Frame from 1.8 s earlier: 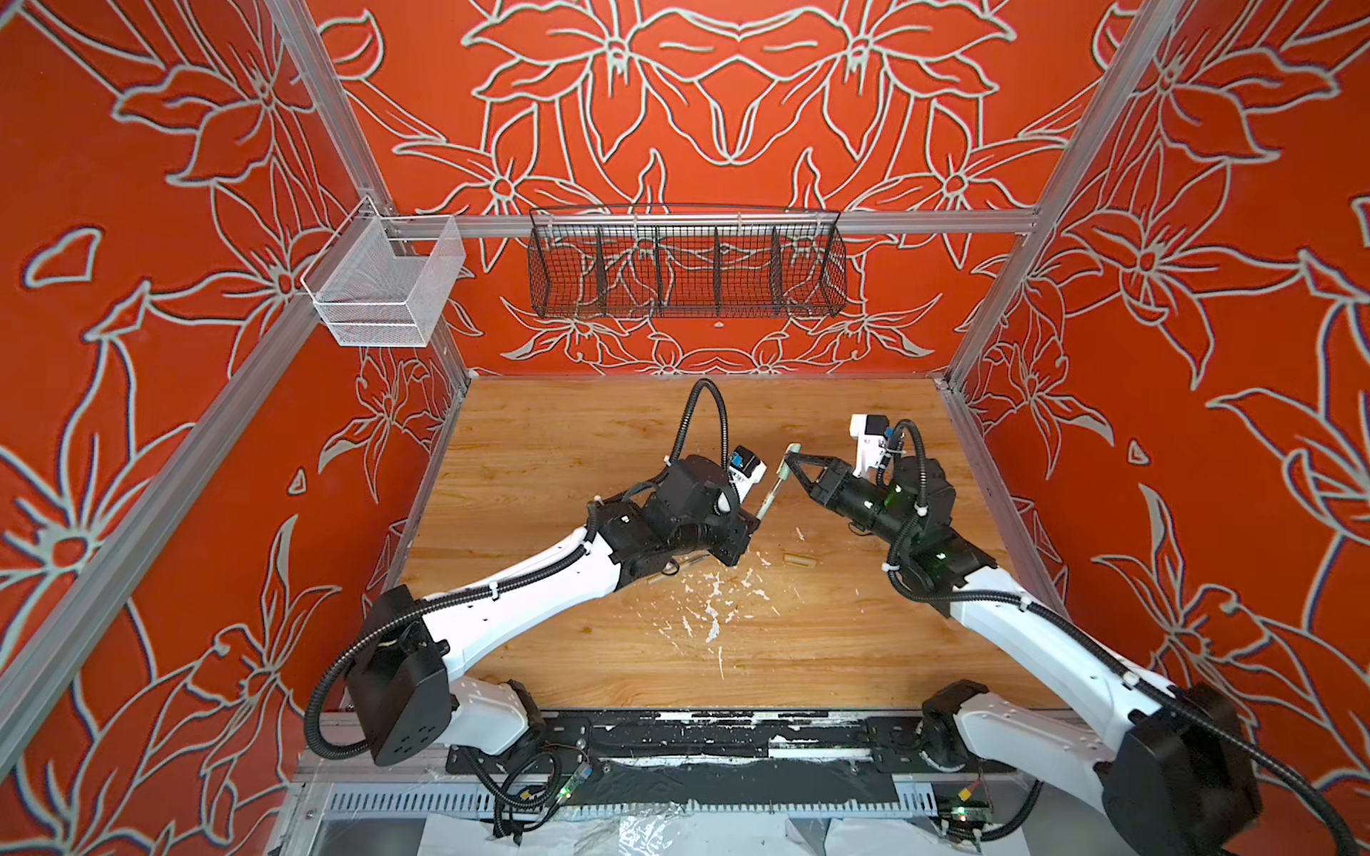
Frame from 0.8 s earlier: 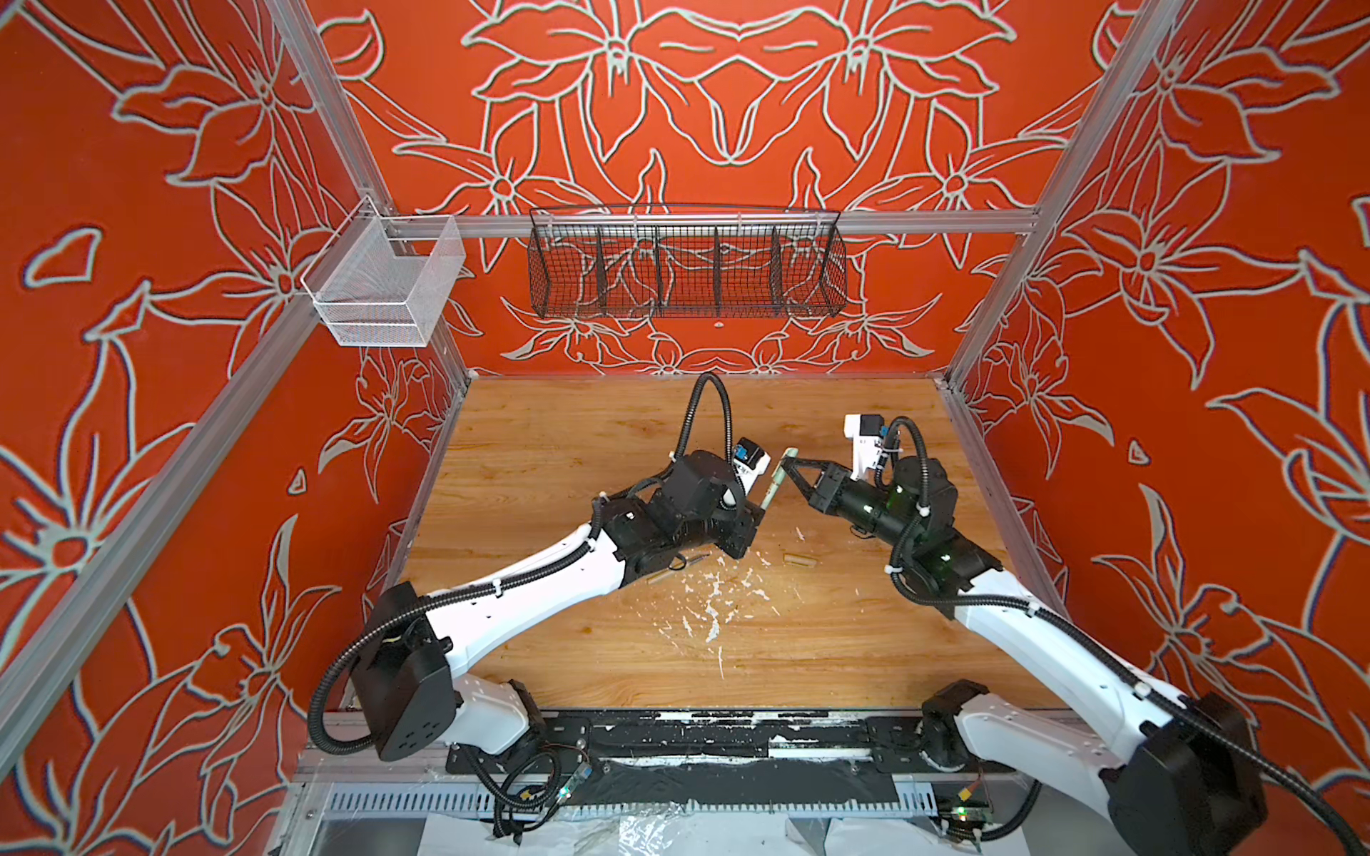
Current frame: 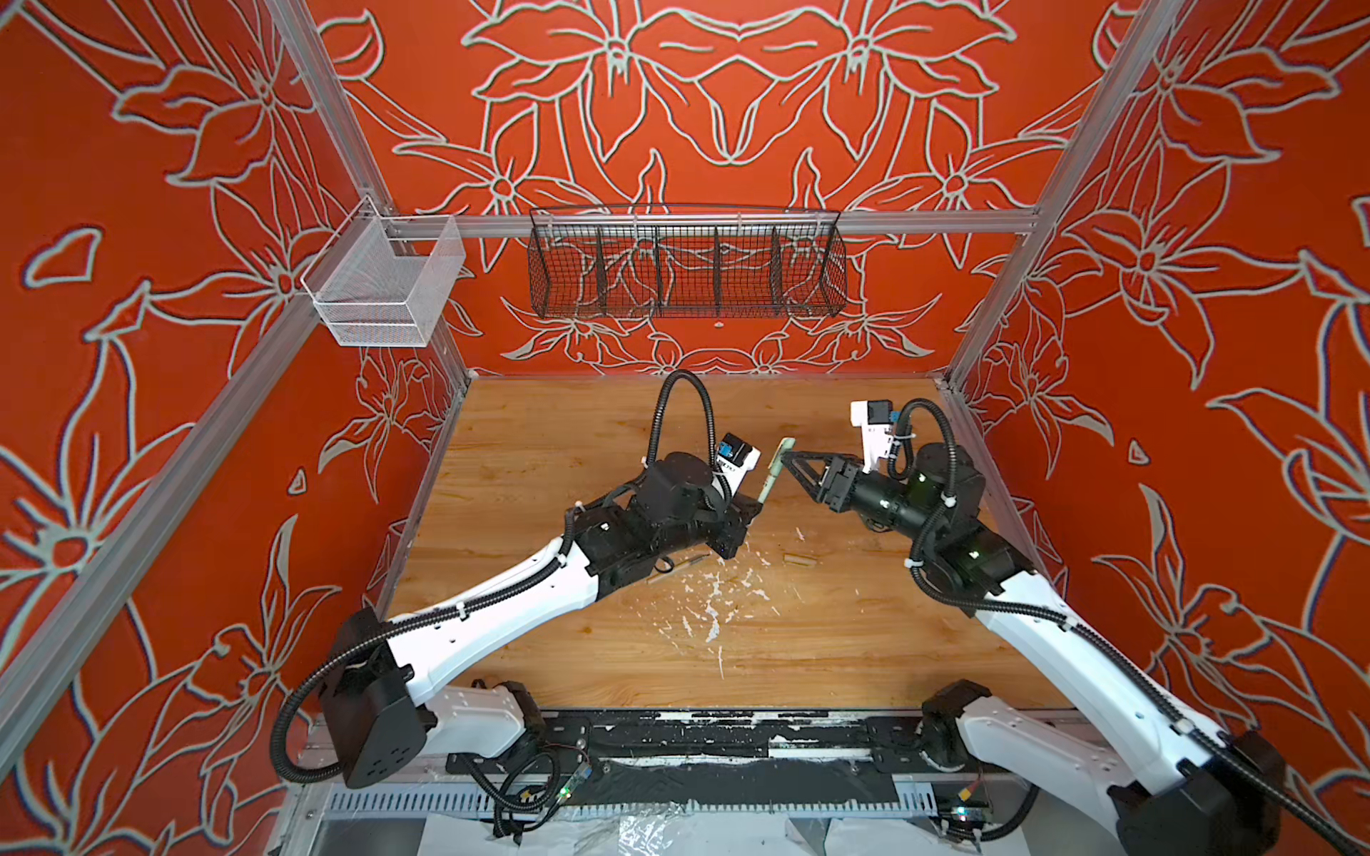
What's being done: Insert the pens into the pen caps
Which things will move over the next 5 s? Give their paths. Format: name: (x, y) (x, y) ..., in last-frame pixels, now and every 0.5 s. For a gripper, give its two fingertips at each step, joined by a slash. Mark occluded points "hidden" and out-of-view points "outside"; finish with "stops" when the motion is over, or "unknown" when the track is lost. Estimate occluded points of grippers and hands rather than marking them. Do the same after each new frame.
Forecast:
robot's left gripper: (757, 506)/(759, 507) (762, 512)/(764, 514) (765, 511)/(766, 513) (768, 508)/(770, 510) (756, 497)/(788, 525) stops
robot's right gripper: (783, 457)/(795, 457) (767, 465)/(776, 462) (766, 467)/(773, 465) stops

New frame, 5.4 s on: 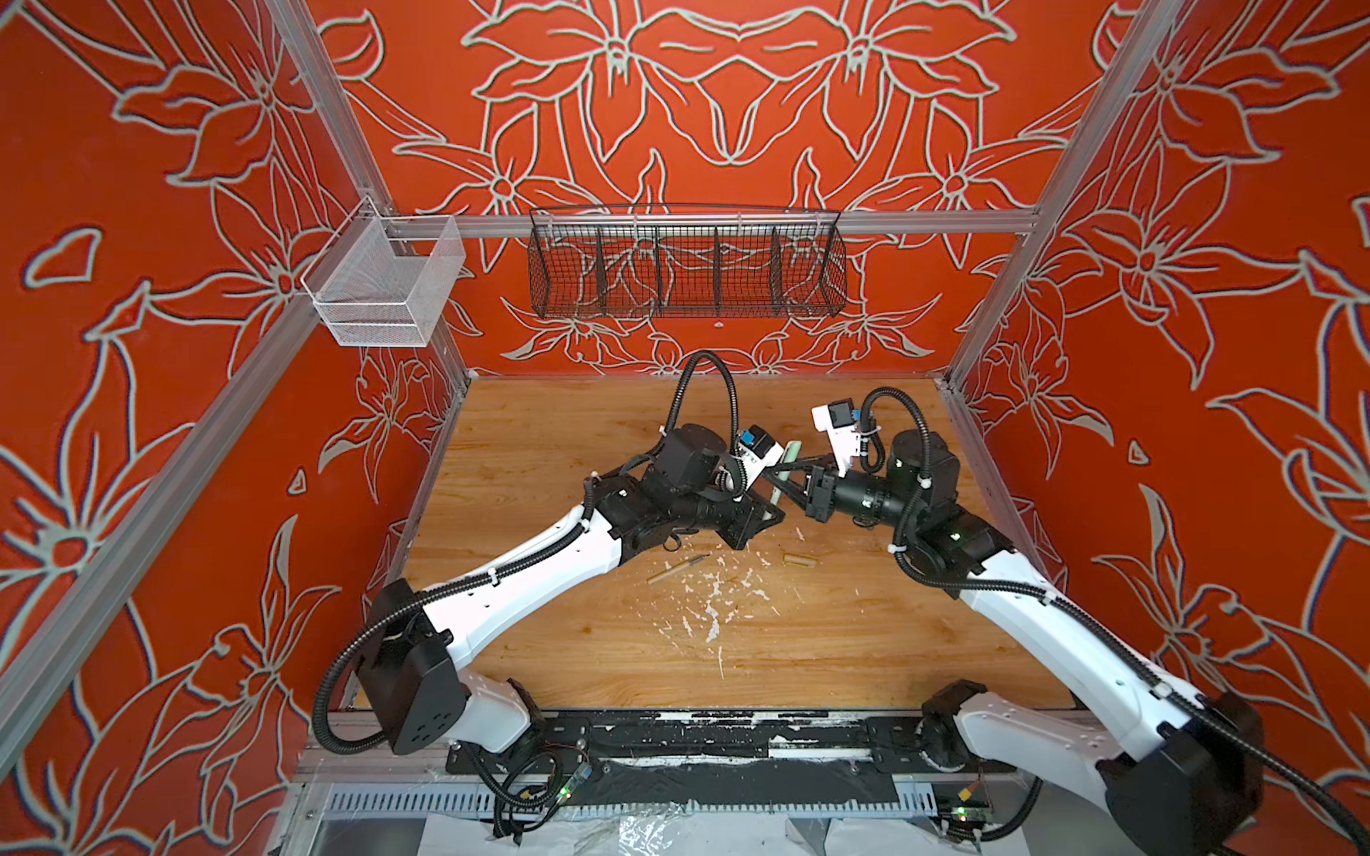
light green pen: (775, 496) (769, 491) (772, 494) (775, 496) (775, 496) (776, 492) (784, 489) (783, 484) (778, 479) (784, 479) (775, 455)
light green pen cap: (790, 456) (783, 450) (785, 453) (787, 457) (788, 456) (789, 453) (800, 450) (801, 446) (798, 442) (804, 439) (787, 413)
robot's left gripper: (777, 513)/(781, 516) (773, 510)/(776, 512) (774, 514)/(777, 517) (777, 519)/(780, 521) (778, 520)/(781, 522) (776, 512)/(779, 514) (783, 503)/(786, 505) (790, 493)/(792, 495) (779, 492)/(782, 495) (788, 482)/(791, 484) (784, 387)/(787, 389)
robot's right gripper: (763, 470)/(766, 469) (769, 476)/(780, 469) (791, 468)/(804, 462) (786, 458)/(793, 451) (786, 454)/(787, 453) (785, 453)/(787, 451) (794, 450)/(796, 448) (803, 442)/(805, 441) (793, 447)/(795, 446) (801, 446)/(803, 446) (775, 526)/(776, 526)

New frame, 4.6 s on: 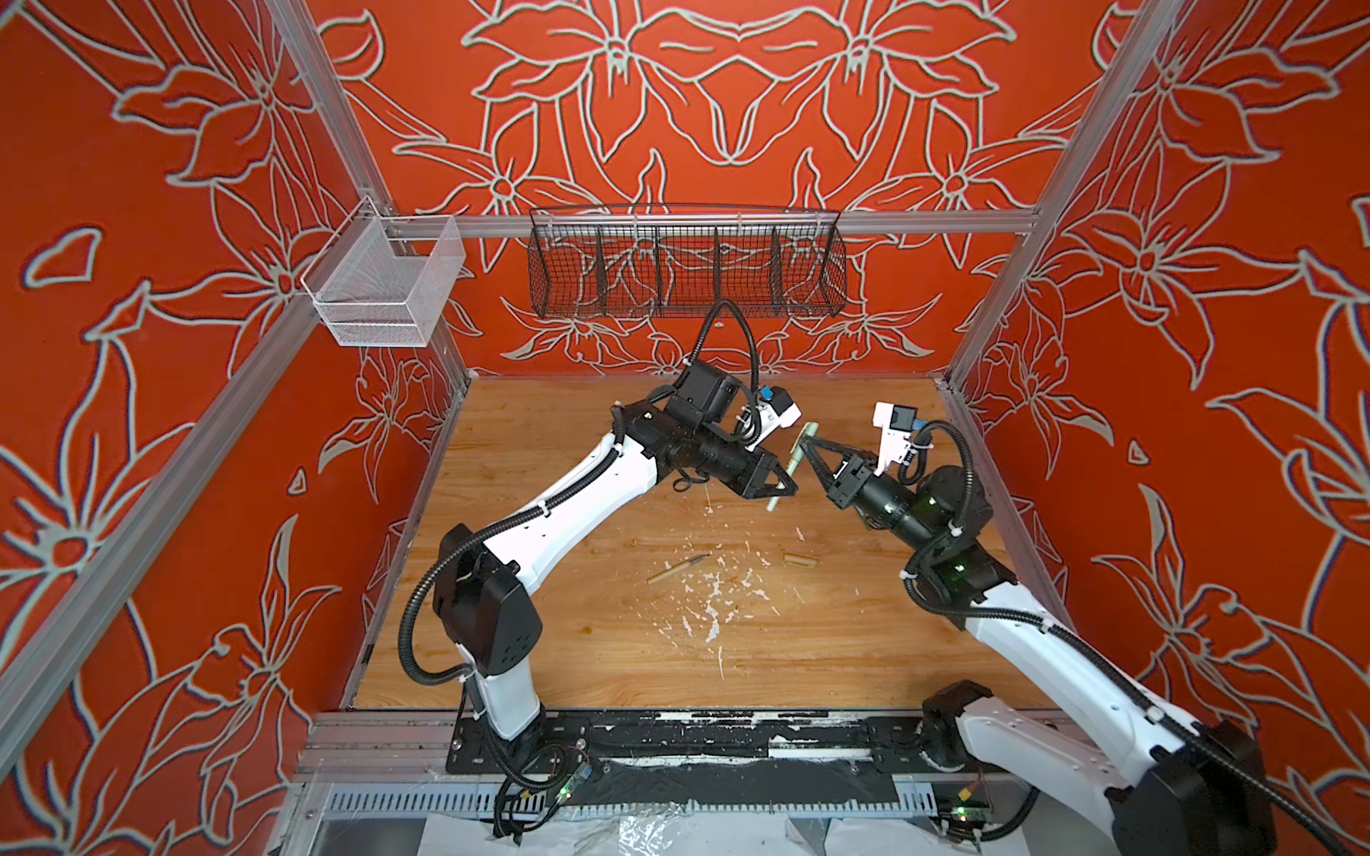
light green pen: (786, 479) (772, 449) (769, 454) (772, 482) (776, 505) (781, 507) (786, 505) (791, 507) (795, 496) (799, 489) (802, 483)
light green pen cap: (805, 439) (782, 407) (777, 411) (784, 439) (791, 463) (796, 464) (801, 464) (808, 465) (811, 457) (816, 450) (821, 442)
robot's left gripper: (789, 481)/(792, 483) (785, 401)/(787, 403) (773, 488)/(775, 490) (774, 505)/(776, 507) (786, 514)/(788, 516) (791, 516)/(793, 518) (793, 513)/(795, 516) (788, 507)/(797, 515) (787, 516)/(795, 522) (791, 515)/(793, 516) (793, 495)/(795, 496)
robot's right gripper: (798, 447)/(801, 447) (781, 520)/(789, 519) (806, 475)/(816, 472) (801, 470)/(807, 465) (791, 467)/(797, 463) (793, 461)/(796, 460) (798, 460)/(800, 459) (806, 460)/(808, 460) (806, 452)/(808, 451) (805, 455)/(807, 454) (813, 445)/(816, 444)

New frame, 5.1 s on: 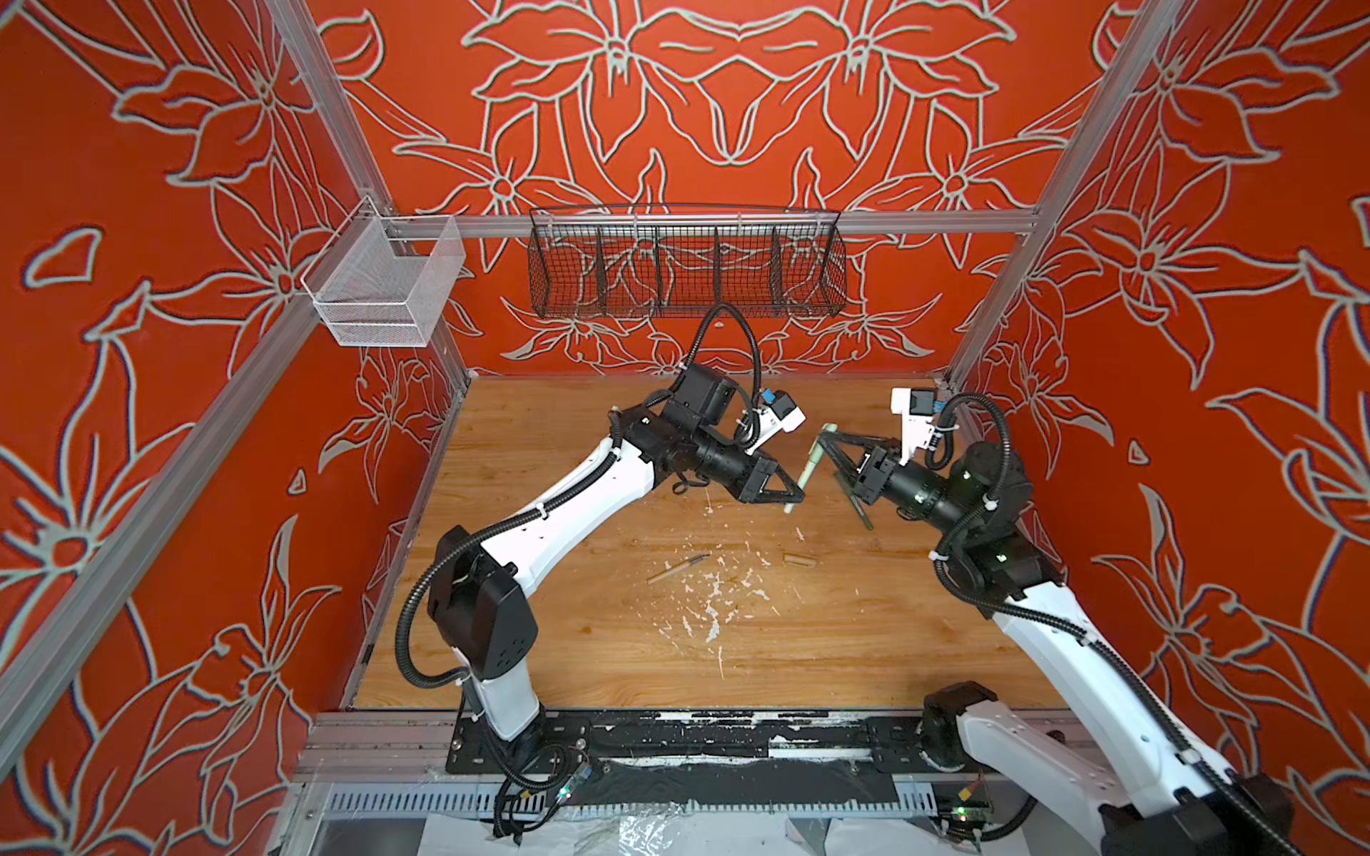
light green pen: (803, 481) (792, 554) (814, 516) (823, 509) (822, 510) (822, 511) (822, 511) (822, 511) hidden hidden hidden
light green pen cap: (822, 441) (794, 507) (814, 473) (815, 477) (809, 481) (807, 483) (807, 484) hidden hidden hidden hidden
robot's left gripper: (797, 490)/(798, 491) (793, 398)/(794, 398) (697, 475)/(734, 494) (634, 528)/(681, 545) (621, 529)/(671, 545) (616, 530)/(667, 544) (616, 531)/(666, 545) (623, 518)/(673, 532) (640, 510)/(689, 524) stops
robot's right gripper: (817, 441)/(820, 440) (792, 502)/(794, 501) (812, 469)/(816, 469) (811, 469)/(816, 469) (806, 480)/(810, 479) (810, 482)/(818, 480) (804, 471)/(817, 469) (796, 504)/(814, 503) (770, 532)/(789, 531) (767, 543)/(786, 542) (778, 566)/(800, 565)

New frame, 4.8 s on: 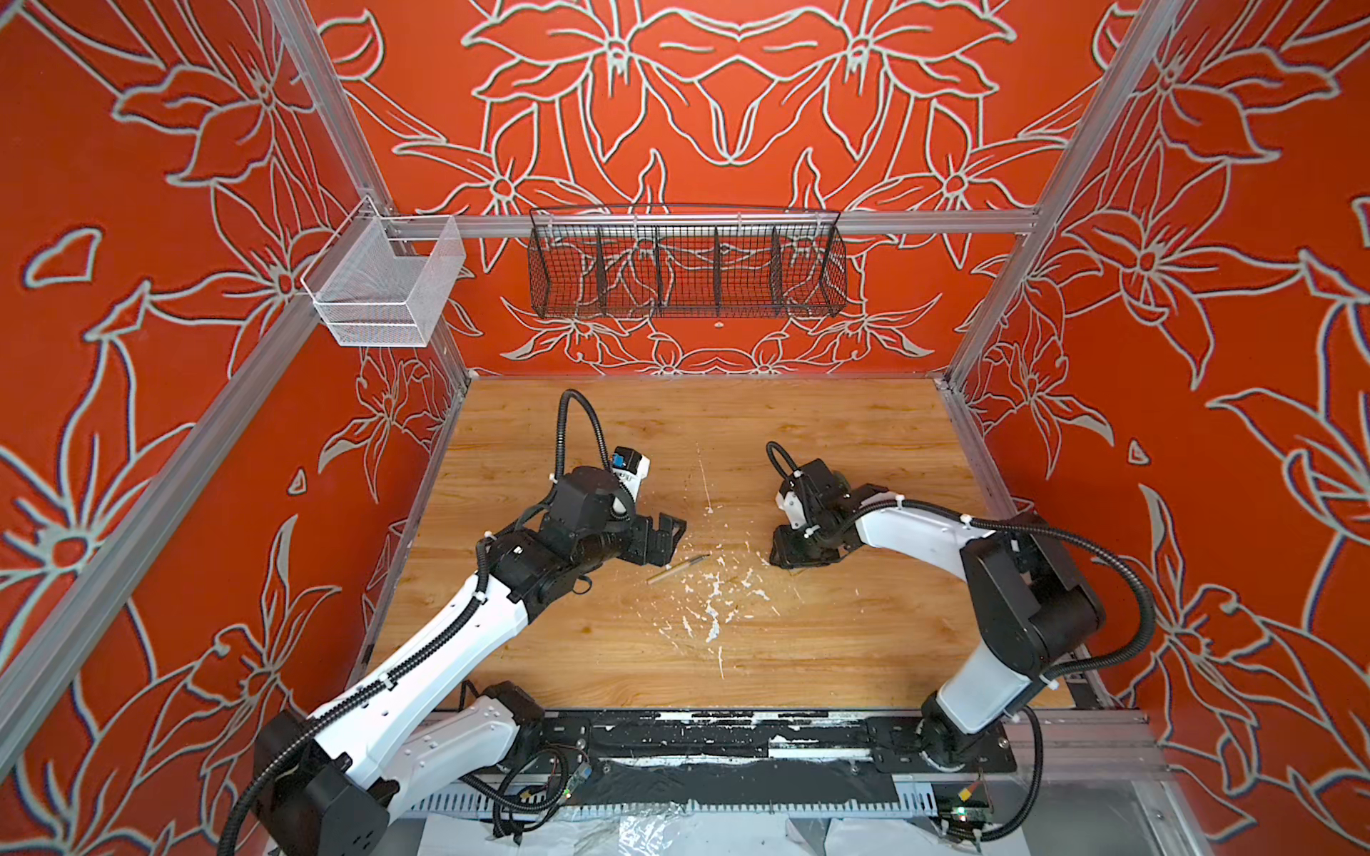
robot's left gripper: (635, 512)/(684, 526) (633, 512)/(682, 526) (633, 515)/(682, 529) (633, 515)/(682, 530) (633, 516)/(683, 531) (632, 523)/(681, 537) (631, 531)/(679, 545) (636, 543)/(683, 556) (652, 554)/(698, 569) (660, 560)/(701, 579) (667, 569)/(703, 587)
robot's right gripper: (772, 560)/(792, 559) (793, 563)/(819, 562) (792, 571)/(818, 572) (803, 572)/(825, 571) (805, 566)/(818, 564) (810, 570)/(822, 569) (808, 569)/(820, 566) (798, 566)/(807, 565) stops

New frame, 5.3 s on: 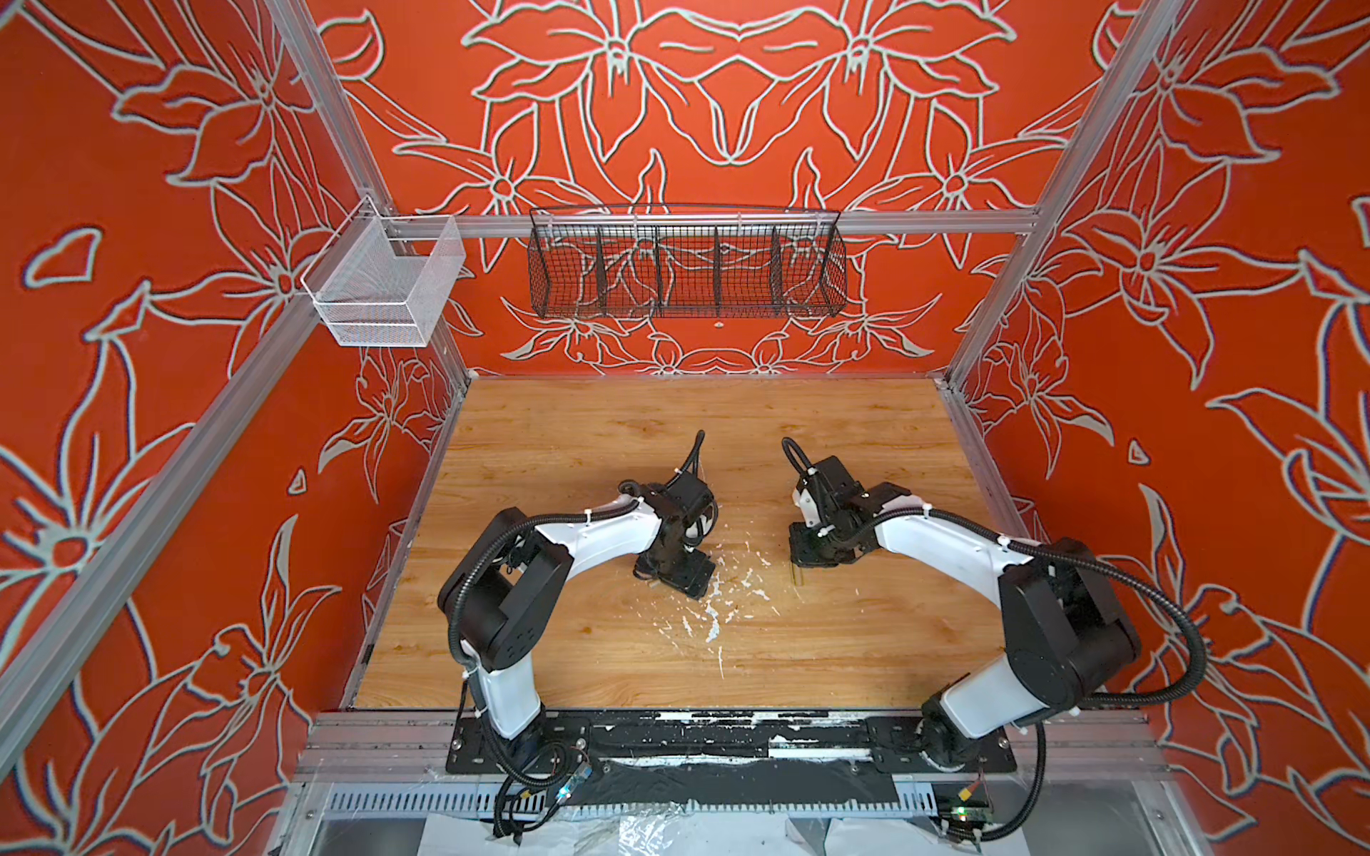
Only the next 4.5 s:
tan pen cap: (794, 569) (796, 569) (796, 569) (796, 569) (796, 569) (794, 567) (794, 567) (794, 559) (794, 537) (801, 500)
robot's left gripper: (667, 575)/(704, 594) (665, 586)/(698, 602) (671, 594)/(695, 607) (665, 584)/(692, 599) (669, 584)/(695, 597) (671, 585)/(693, 597) (675, 590)/(685, 595) (680, 593)/(683, 595) (700, 578)/(702, 580) (721, 557)/(724, 559)
robot's right gripper: (794, 558)/(801, 558) (792, 557)/(799, 557) (796, 556)/(804, 556) (799, 563)/(814, 561) (790, 567)/(805, 565) (790, 565)/(798, 565) (790, 564)/(795, 563) (789, 555)/(794, 555) (790, 530)/(795, 530) (802, 492)/(807, 493)

